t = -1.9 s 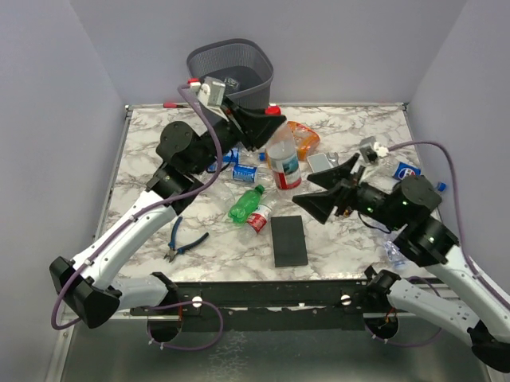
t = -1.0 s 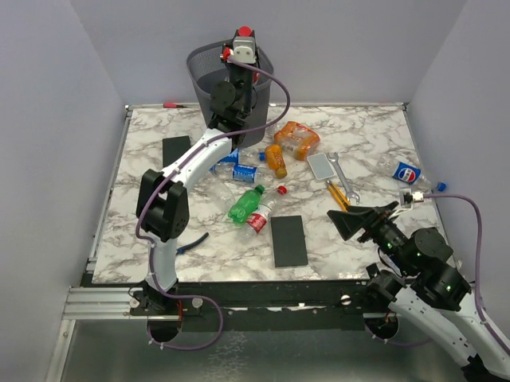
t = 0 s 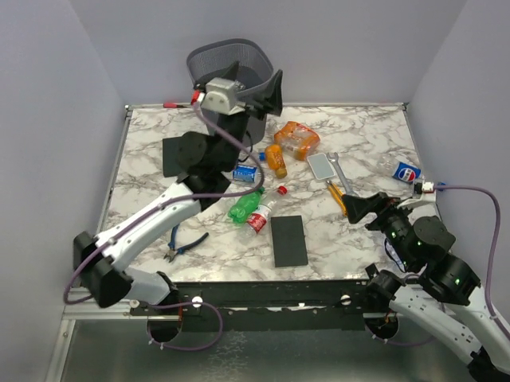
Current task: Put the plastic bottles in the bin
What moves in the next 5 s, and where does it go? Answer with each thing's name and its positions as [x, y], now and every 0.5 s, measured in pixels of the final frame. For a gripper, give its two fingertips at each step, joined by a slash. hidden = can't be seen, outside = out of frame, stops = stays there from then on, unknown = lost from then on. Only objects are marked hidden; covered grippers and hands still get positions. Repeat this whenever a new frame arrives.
Pepsi bottle with blue cap: [407, 173] [407, 173] [407, 173] [407, 173] [407, 173] [407, 173] [407, 174] [406, 175] [399, 145] [354, 166] [333, 193]
robot's left gripper: [239, 61]/[278, 68] [236, 169]/[262, 180] [225, 185]/[250, 193] [224, 186]/[248, 194] [224, 187]/[249, 194] [224, 187]/[249, 194] [224, 187]/[249, 194] [224, 187]/[249, 194] [224, 187]/[249, 194] [225, 188]/[250, 194] [229, 190]/[254, 196]
robot's right gripper: [344, 194]/[368, 197] [333, 180]/[361, 190] [378, 166]/[390, 192] [387, 171]/[389, 198] [397, 156]/[395, 182] [396, 157]/[393, 183] [393, 162]/[391, 185] [390, 166]/[390, 182] [378, 142]/[382, 156] [330, 176]/[341, 179] [316, 224]/[329, 228]

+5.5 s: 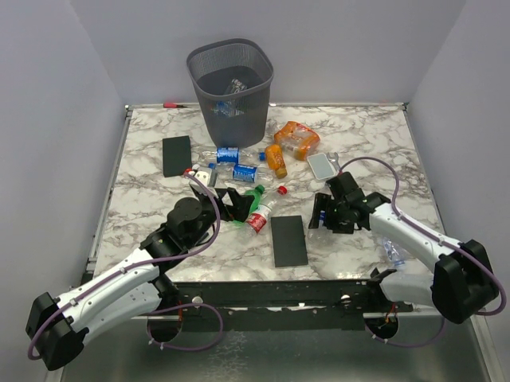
Pepsi bottle with blue cap: [320, 216] [316, 211] [320, 195] [312, 182] [314, 188] [314, 189] [312, 190] [294, 169] [252, 101] [220, 66] hidden
robot's left gripper: [229, 190]/[253, 196] [229, 190]/[254, 196] [229, 190]/[254, 196] [259, 149]/[278, 160] [307, 133]/[322, 145] [316, 143]/[324, 151] [319, 152]/[321, 155] [289, 126]/[294, 129] [240, 75]/[250, 78] [199, 16]/[209, 15] [199, 33]/[207, 31]
robot's right gripper: [311, 227]/[333, 231] [308, 217]/[329, 224] [312, 207]/[323, 209] [303, 200]/[307, 193] [305, 208]/[308, 200] [305, 211]/[309, 202] [302, 211]/[312, 195] [323, 198]/[335, 183] [331, 193]/[347, 195] [324, 202]/[341, 207] [330, 209]/[347, 211]

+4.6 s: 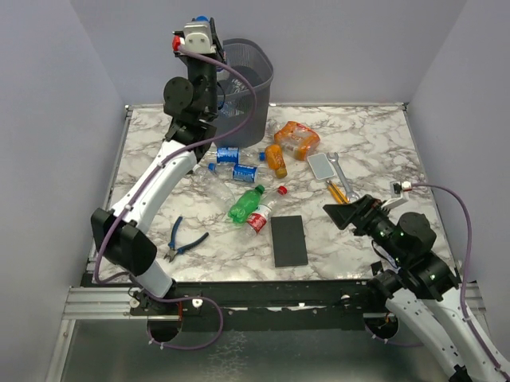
Pepsi bottle with blue cap: [214, 60] hidden hidden hidden hidden [232, 102] stops
robot's left gripper: [197, 18]/[207, 17] [200, 37]/[209, 36] [202, 53]/[210, 52] [220, 59]/[228, 58] [225, 72]/[249, 73] [207, 32]/[240, 28] [201, 99]/[232, 102] [211, 168]/[235, 168] [210, 182]/[234, 181] stops
robot's right gripper: [326, 205]/[342, 209] [330, 209]/[348, 211] [332, 208]/[351, 210] [333, 207]/[352, 209] [337, 205]/[356, 207] [339, 202]/[359, 205] [339, 192]/[366, 200] [318, 198]/[343, 207] [358, 191]/[380, 210] [379, 207]/[401, 229] [372, 215]/[392, 235]

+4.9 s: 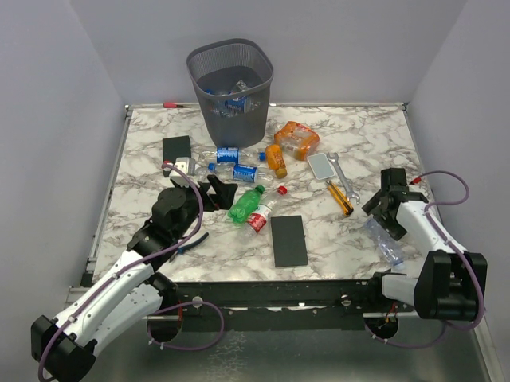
clear bottle with white cap and purple label: [384, 242] [383, 242] [382, 243] [400, 254] [414, 262] [417, 260] [418, 257] hidden [414, 249] [406, 225] [383, 158]
robot's left gripper: [212, 184]/[236, 185] [213, 185]/[237, 186] [213, 186]/[237, 187] [213, 186]/[238, 187] [214, 187]/[238, 188] [218, 189]/[242, 190] stops
robot's right gripper: [372, 215]/[392, 235] [371, 208]/[392, 228] [367, 207]/[388, 228] [362, 219]/[380, 243] [374, 203]/[390, 227] [423, 216]/[434, 243] [428, 235]/[438, 261] [425, 245]/[437, 268] [421, 241]/[430, 260] [410, 221]/[415, 235] [380, 139]/[385, 151]

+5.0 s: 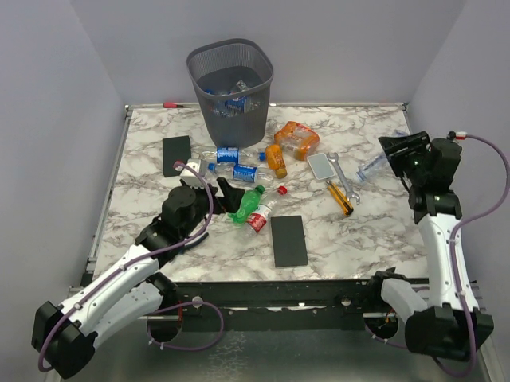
clear bottle with white cap and purple label: [382, 158] [340, 169] [335, 172] [333, 174] [331, 174] [316, 178] [302, 201] [294, 207] [297, 206] [314, 195] [315, 193]
robot's left gripper: [221, 188]/[245, 190] [292, 202]/[307, 216] [302, 195]/[317, 213] [309, 192]/[322, 206] [316, 200]/[321, 206] [293, 194]/[298, 202] [262, 206]/[261, 214] [264, 203]/[261, 209] [265, 201]/[262, 207] [265, 189]/[260, 214] [274, 165]/[298, 191]
robot's right gripper: [381, 140]/[386, 152] [338, 155]/[339, 155] [334, 160]/[331, 158] [334, 163]/[330, 160] [332, 164]/[329, 161] [337, 159]/[347, 149] [321, 172]/[336, 162] [290, 216]/[302, 200] [289, 218]/[297, 208] [307, 207]/[313, 201] [311, 202]/[317, 198]

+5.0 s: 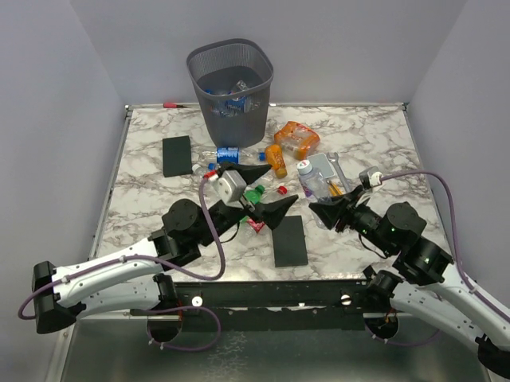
clear bottle with white cap and purple label: [316, 193] [313, 193] [312, 193] [311, 193] [311, 193] [311, 193] [309, 201] [282, 140] [241, 52] hidden [229, 97]
robot's left gripper: [273, 166]/[297, 194] [300, 152]/[316, 167] [305, 156]/[317, 166] [307, 157]/[315, 164] [307, 158]/[315, 164] [309, 161]/[314, 164] [307, 165]/[312, 169] [267, 99]/[275, 102] [224, 22]/[235, 22] [245, 39]/[254, 41] [237, 38]/[269, 46]
robot's right gripper: [312, 202]/[318, 198] [307, 201]/[313, 197] [304, 200]/[310, 196] [304, 201]/[309, 196] [304, 201]/[309, 197] [304, 202]/[309, 198] [301, 199]/[318, 185] [346, 196]/[361, 187] [340, 205]/[355, 203] [334, 207]/[351, 205] [334, 208]/[352, 206]

